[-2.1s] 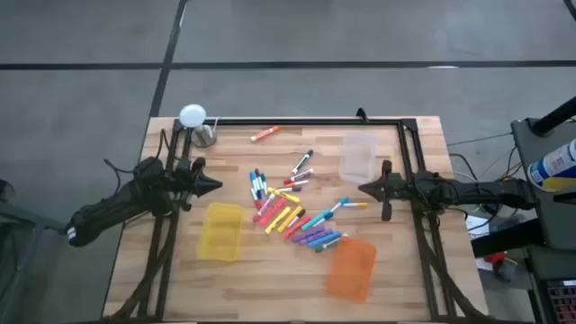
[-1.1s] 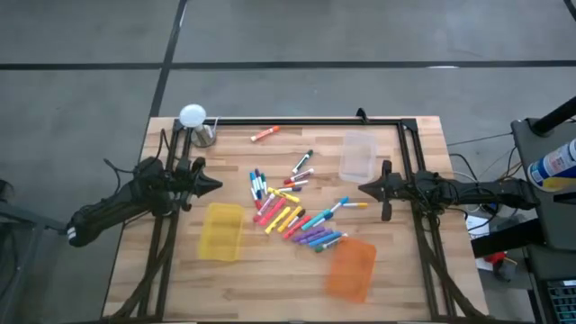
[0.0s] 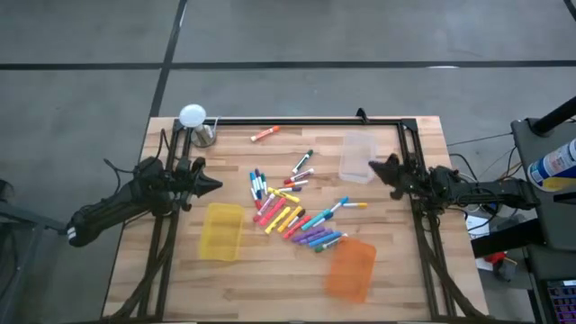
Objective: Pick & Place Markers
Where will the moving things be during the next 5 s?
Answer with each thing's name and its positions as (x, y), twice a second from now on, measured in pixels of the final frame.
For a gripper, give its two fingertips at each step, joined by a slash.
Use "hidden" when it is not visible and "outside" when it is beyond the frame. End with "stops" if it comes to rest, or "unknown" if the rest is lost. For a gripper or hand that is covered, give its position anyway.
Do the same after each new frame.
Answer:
robot's left gripper: (225, 186)/(225, 186) (225, 186)/(225, 186) (225, 186)/(225, 186) (224, 181)/(224, 181) (225, 180)/(225, 180) (225, 180)/(225, 180) (225, 180)/(225, 180) (225, 179)/(225, 179) (225, 178)/(225, 178) (225, 173)/(225, 173) (225, 173)/(225, 173)
robot's right gripper: (368, 162)/(368, 162) (376, 153)/(375, 153) (375, 175)/(375, 175) (355, 198)/(356, 197) (359, 210)/(360, 204) (358, 210)/(358, 205) (356, 206)/(356, 201) (355, 209)/(355, 207) (348, 202)/(348, 201) (359, 152)/(360, 151) (357, 149)/(358, 149)

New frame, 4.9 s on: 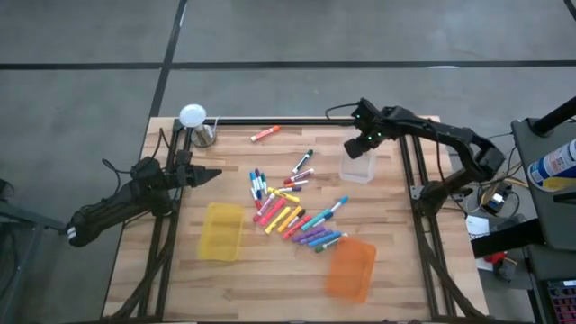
white marker with orange-red cap: (296, 184) (296, 184) (296, 184) (296, 184) (296, 184) (296, 184) (297, 183) (298, 180) (318, 172) (342, 162) (362, 155)
dark green dry-erase marker: (302, 161) (302, 161) (302, 161) (302, 161) (302, 161) (302, 161) hidden hidden hidden hidden (290, 151)
maroon dry-erase marker: (299, 176) (299, 176) (299, 176) (299, 176) (299, 176) (299, 176) (299, 175) (298, 173) (297, 170) (297, 167) (296, 165)
robot's right gripper: (359, 148)/(360, 147) (352, 153)/(354, 152) (350, 155)/(354, 152) (331, 155)/(334, 151) (296, 173)/(297, 168) (299, 183)/(299, 179) (300, 186)/(300, 181) (303, 185)/(303, 183) (306, 174)/(306, 173) (341, 148)/(342, 147) (357, 158)/(358, 158)

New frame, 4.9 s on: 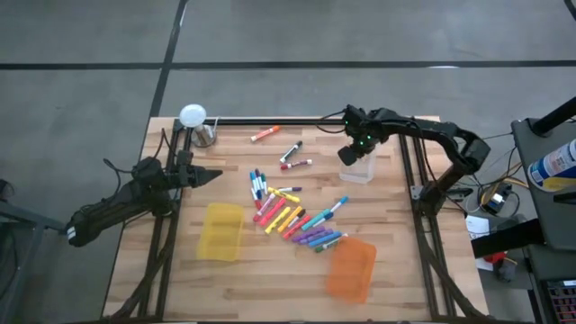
white marker with purple cap: (289, 189) (289, 189) (289, 189) (289, 189) (289, 189) (289, 189) (289, 183) (292, 162) hidden hidden (363, 157)
robot's right gripper: (356, 156)/(357, 155) (355, 160)/(359, 157) (314, 149)/(317, 143) (288, 168)/(289, 161) (286, 187)/(287, 178) (294, 195)/(294, 187) (297, 191)/(297, 190) (303, 162)/(303, 161) (348, 149)/(349, 148) (359, 162)/(362, 160) (336, 164)/(341, 158)

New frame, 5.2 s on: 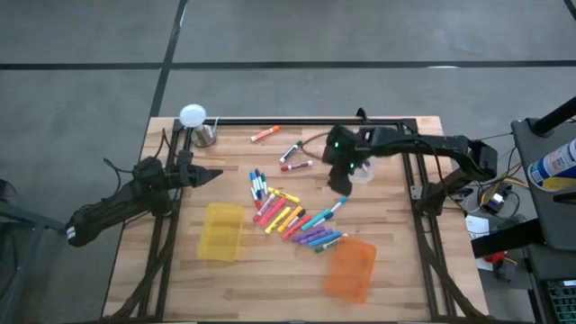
robot's left gripper: (226, 173)/(226, 173) (226, 173)/(226, 173) (226, 173)/(226, 173) (226, 173)/(226, 173) (227, 174)/(227, 174) (227, 174)/(227, 174) (226, 173)/(226, 173) (224, 163)/(224, 163) stops
robot's right gripper: (327, 185)/(328, 177) (328, 215)/(327, 207) (330, 222)/(329, 215) (326, 223)/(325, 218) (323, 222)/(321, 217) (324, 220)/(324, 219) (327, 187)/(327, 186) (356, 158)/(357, 157) (352, 161)/(356, 159) (340, 161)/(346, 156) (329, 191)/(329, 183)

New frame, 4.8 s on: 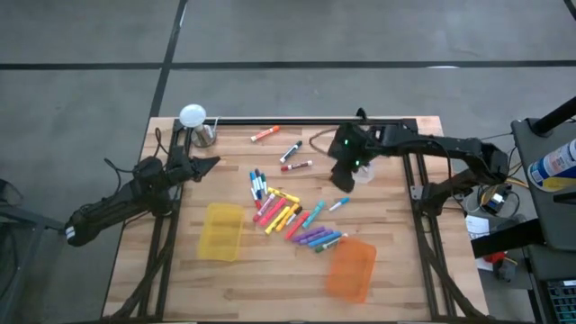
white marker with blue cap: (339, 204) (339, 204) (339, 204) (339, 204) hidden hidden hidden (360, 158) (355, 160) stops
robot's left gripper: (223, 160)/(223, 160) (224, 163)/(224, 163) (224, 163)/(224, 163) (224, 164)/(224, 164) (225, 164)/(225, 164) (225, 165)/(225, 165) (225, 165)/(225, 165) (225, 164)/(225, 164) (225, 164)/(225, 164) (225, 164)/(225, 164) (229, 172)/(230, 168)
robot's right gripper: (329, 180)/(331, 173) (333, 196)/(333, 189) (342, 203)/(341, 195) (341, 207)/(339, 200) (336, 203)/(336, 201) (322, 187)/(323, 186) (355, 157)/(356, 156) (357, 159)/(358, 159) (349, 154)/(355, 152) (308, 143)/(312, 138) (309, 159)/(313, 155)

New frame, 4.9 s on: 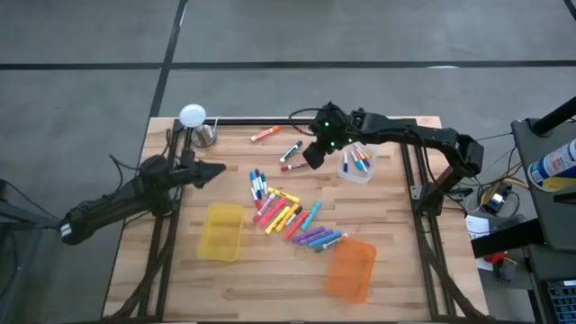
white marker with light blue cap: (254, 182) (254, 182) (254, 182) (254, 182) (254, 182) (252, 181) (260, 166) (274, 148) (281, 139) (284, 134) (286, 143)
robot's left gripper: (228, 170)/(228, 168) (237, 169)/(242, 166) (251, 166)/(259, 165) (246, 173)/(255, 172) (246, 177)/(255, 177) (251, 176)/(252, 175) (256, 161)/(257, 161) (275, 135)/(276, 135) (283, 131)/(283, 131) stops
robot's right gripper: (305, 153)/(309, 150) (328, 169)/(331, 166) (339, 164)/(340, 161) (344, 164)/(345, 161) (345, 165)/(346, 163) (343, 164)/(344, 161) (337, 161)/(338, 159) (301, 152)/(303, 148) (286, 149)/(288, 145) (281, 146)/(282, 144) (289, 152)/(289, 152)

